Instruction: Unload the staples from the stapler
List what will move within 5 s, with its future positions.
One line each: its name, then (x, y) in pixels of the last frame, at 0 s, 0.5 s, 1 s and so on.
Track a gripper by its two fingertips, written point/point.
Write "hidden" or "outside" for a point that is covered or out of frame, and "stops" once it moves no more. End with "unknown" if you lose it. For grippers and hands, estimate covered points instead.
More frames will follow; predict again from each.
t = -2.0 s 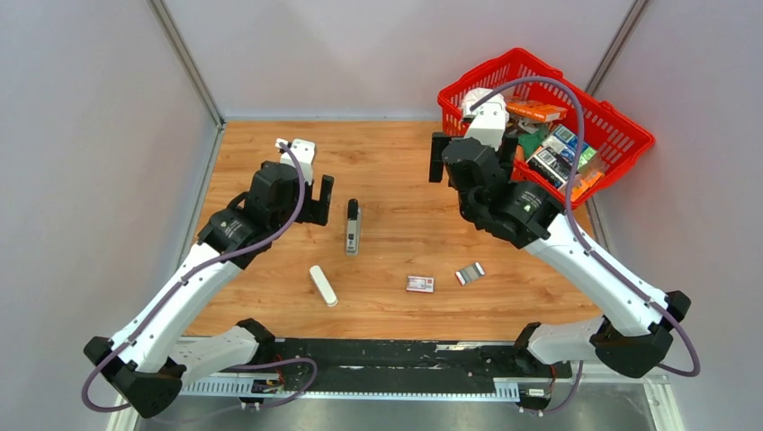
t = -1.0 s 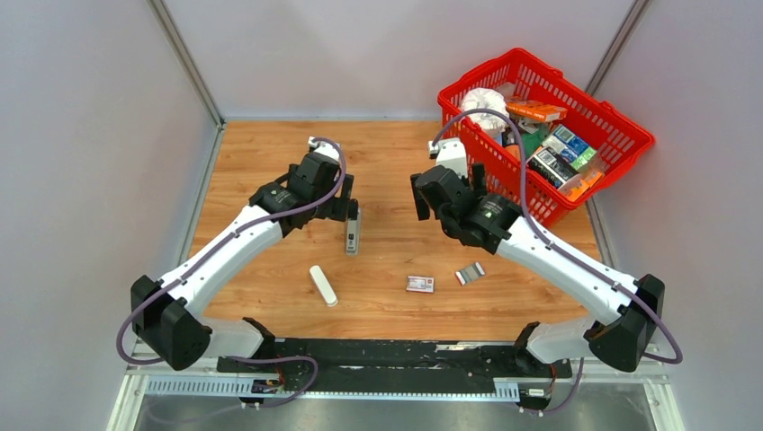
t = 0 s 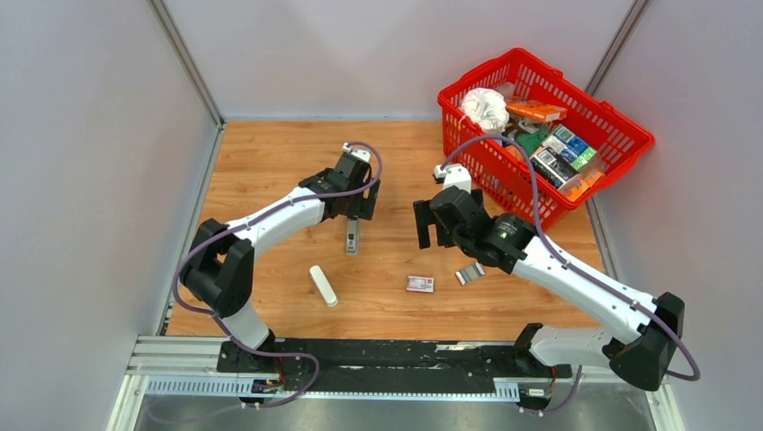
grey and black stapler: (353, 226) (353, 226) (353, 226) (353, 226) (353, 226) (354, 228) (368, 235) (390, 242) (399, 266) (395, 289) (391, 297)
robot's left gripper: (336, 203)/(366, 210) (342, 201)/(370, 207) (340, 200)/(368, 205) (341, 206)/(365, 210) (347, 208)/(359, 210) (349, 210)/(358, 212) (365, 211)/(373, 213) (389, 222)/(395, 226) (399, 244)/(402, 252) (395, 269)/(395, 279) (392, 277)/(391, 287)
robot's right gripper: (424, 230)/(462, 222) (424, 234)/(462, 225) (420, 238)/(458, 228) (420, 240)/(456, 230) (420, 241)/(457, 231) (418, 242)/(455, 233) (423, 244)/(460, 233) (423, 241)/(456, 223) (419, 253)/(437, 232) (409, 271)/(417, 253) (405, 279)/(411, 262)

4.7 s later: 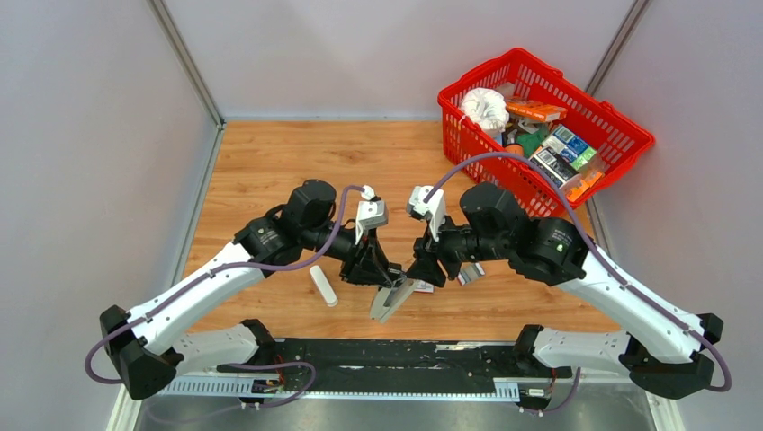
grey and black stapler: (393, 295) (389, 298) (385, 300) (382, 299) (381, 294) (382, 280) (383, 266) (381, 259) (378, 257) (374, 252) (365, 247)
robot's left gripper: (393, 274)/(393, 284) (392, 278)/(391, 288) (390, 279)/(389, 290) (387, 277)/(386, 288) (390, 272)/(389, 283) (391, 260)/(393, 270) (389, 242)/(392, 252) (387, 236)/(392, 245) (383, 230)/(389, 238) (377, 223)/(384, 231) (370, 217)/(378, 224)
robot's right gripper: (408, 273)/(415, 256) (403, 283)/(406, 268) (406, 291)/(406, 290) (407, 296)/(407, 294) (407, 292)/(410, 280) (413, 253)/(414, 251) (403, 234)/(404, 233) (397, 233)/(397, 233) (395, 240)/(395, 240) (391, 232)/(392, 232) (382, 236)/(382, 236)

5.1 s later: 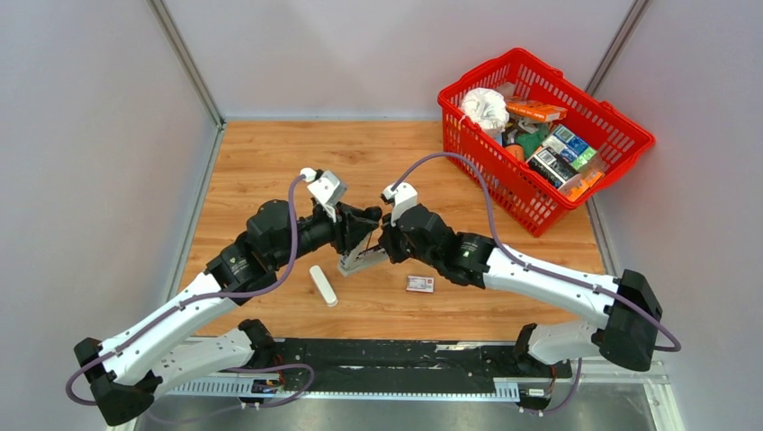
grey and black stapler: (364, 246) (370, 249) (362, 236) (359, 233) (355, 232) (353, 227) (350, 224) (342, 218) stops
robot's left gripper: (371, 215)/(378, 222) (376, 211)/(383, 218) (365, 192)/(373, 198) (363, 189)/(373, 194) (359, 184)/(369, 188) (365, 176)/(375, 180) (363, 173)/(373, 177) (339, 175)/(350, 179) (328, 175)/(339, 179) stops
robot's right gripper: (381, 239)/(381, 239) (371, 237)/(371, 237) (366, 248)/(366, 248) (359, 250)/(359, 250) (351, 250)/(351, 250) (347, 252)/(348, 252) (350, 250)/(350, 250) (370, 234)/(370, 234) (381, 242)/(381, 242) (358, 263)/(358, 263) (356, 252)/(356, 252)

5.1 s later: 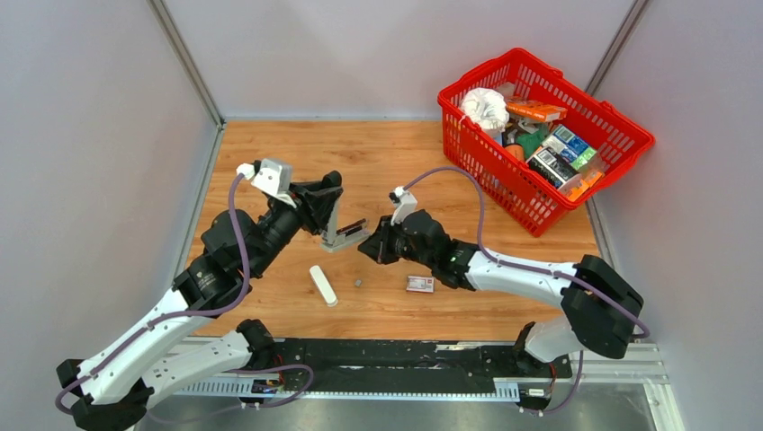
grey and black stapler: (337, 221) (341, 215) (351, 218) (368, 233) (378, 242) (381, 239) (385, 242) (391, 244) (379, 219) (366, 206) (356, 209)
robot's left gripper: (330, 181)/(340, 186) (334, 190)/(344, 195) (341, 193)/(350, 198) (365, 209)/(372, 216) (379, 218)/(385, 226) (385, 219)/(391, 227) (390, 225)/(394, 233) (389, 227)/(394, 236) (378, 212)/(385, 219) (358, 177)/(368, 181) (339, 174)/(349, 175)
robot's right gripper: (360, 246)/(360, 246) (363, 214)/(363, 214) (378, 204)/(378, 204) (386, 208)/(386, 208) (383, 215)/(383, 214) (376, 215)/(376, 215) (379, 221)/(379, 221) (389, 221)/(391, 220) (424, 207)/(429, 206) (426, 220)/(430, 219) (418, 228)/(421, 227)

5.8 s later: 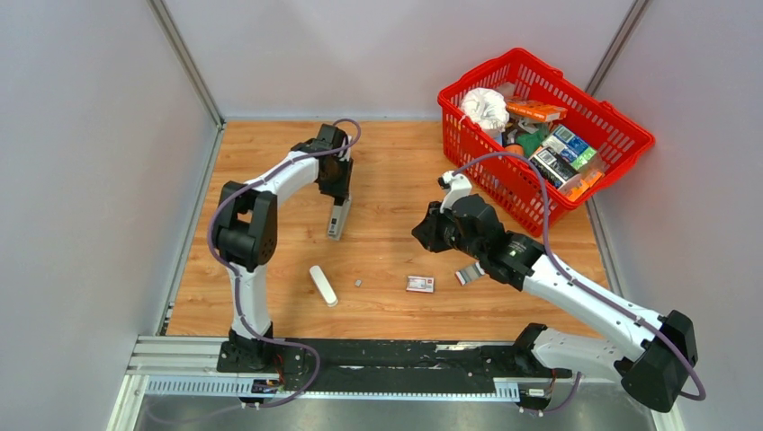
robot's left gripper: (338, 196)/(347, 196) (340, 194)/(349, 194) (340, 191)/(348, 191) (335, 195)/(344, 195) (339, 193)/(347, 193) (338, 190)/(347, 190) (326, 186)/(350, 188) (304, 216)/(330, 215) (298, 254)/(326, 247) (296, 280)/(323, 268) (299, 283)/(325, 270)
robot's right gripper: (414, 231)/(417, 230) (410, 233)/(413, 232) (409, 236)/(411, 235) (408, 235)/(410, 235) (407, 237)/(409, 237) (403, 238)/(414, 236) (405, 238)/(421, 235) (406, 239)/(424, 236) (407, 243)/(433, 238) (403, 245)/(435, 239) (402, 246)/(434, 240)

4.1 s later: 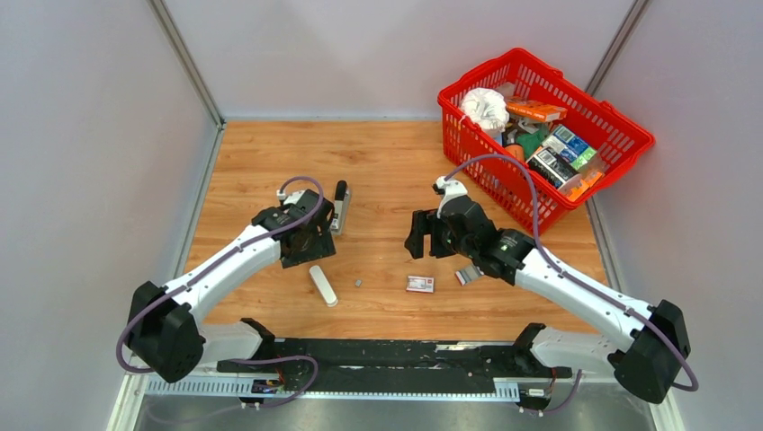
white stapler: (323, 286) (323, 286) (323, 286) (323, 286) (323, 286) (323, 286) (335, 277) (355, 262) (376, 266) (382, 274) (387, 285)
robot's left gripper: (298, 261)/(326, 253) (296, 283)/(322, 270) (301, 281)/(326, 269) (304, 280)/(328, 269) (308, 280)/(327, 270) (313, 277)/(321, 272) (319, 269)/(328, 265) (350, 248)/(359, 248) (375, 250)/(381, 254) (386, 258)/(389, 264) (391, 269)/(391, 276)
robot's right gripper: (407, 243)/(435, 238) (402, 245)/(435, 239) (402, 246)/(434, 240) (401, 245)/(432, 239) (402, 246)/(431, 240) (402, 246)/(430, 241) (403, 246)/(431, 240) (405, 247)/(431, 237) (402, 254)/(422, 237) (391, 264)/(403, 246) (388, 266)/(393, 252)

